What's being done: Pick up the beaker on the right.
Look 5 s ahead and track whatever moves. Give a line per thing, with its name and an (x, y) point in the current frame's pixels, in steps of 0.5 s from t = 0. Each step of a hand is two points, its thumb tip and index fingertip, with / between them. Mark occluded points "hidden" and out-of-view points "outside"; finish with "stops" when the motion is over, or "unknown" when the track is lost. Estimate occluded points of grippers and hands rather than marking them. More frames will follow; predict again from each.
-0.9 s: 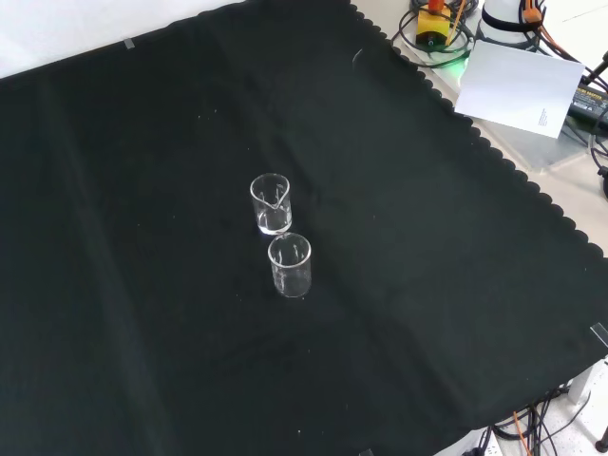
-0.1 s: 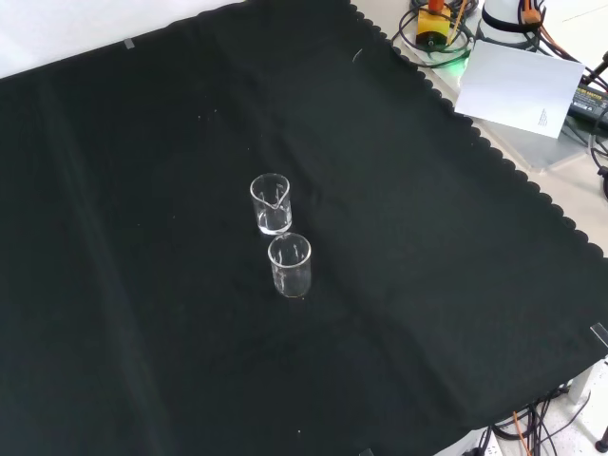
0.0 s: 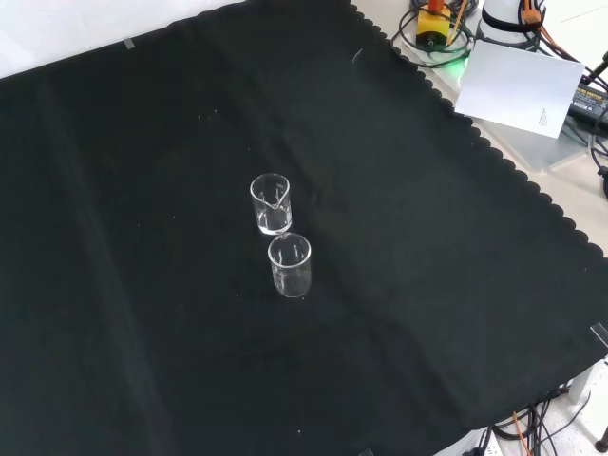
white robot hand: outside outside outside (296, 38)/(249, 36) (301, 58)/(251, 56) (308, 92)/(255, 90) (312, 119)/(254, 119) (315, 143)/(250, 145) (314, 160)/(245, 162) (311, 172)/(240, 175) (308, 181)/(237, 184)

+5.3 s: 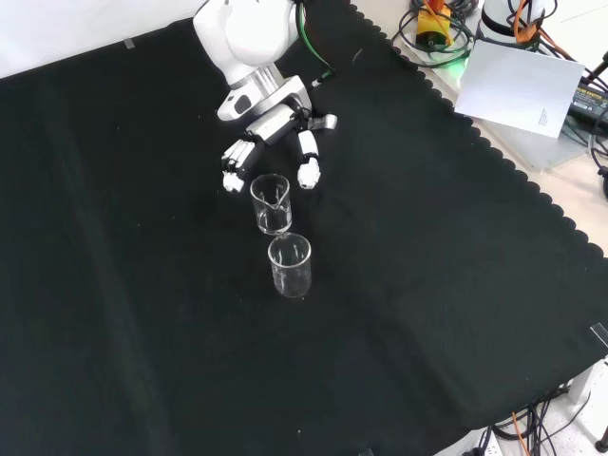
clear glass beaker: (272, 204) (272, 204) (272, 204) (272, 204) (272, 204) (273, 204) (274, 205) (274, 205) (275, 205) (277, 200) (278, 190)
white robot hand: (307, 184)/(237, 188) (301, 188)/(235, 192) (301, 193)/(234, 197) (301, 195)/(234, 202) (300, 198)/(235, 206) (303, 202)/(238, 212) (301, 205)/(238, 215) (300, 207)/(241, 216) (301, 209)/(254, 218) (304, 209)/(262, 216) (306, 202)/(262, 207)

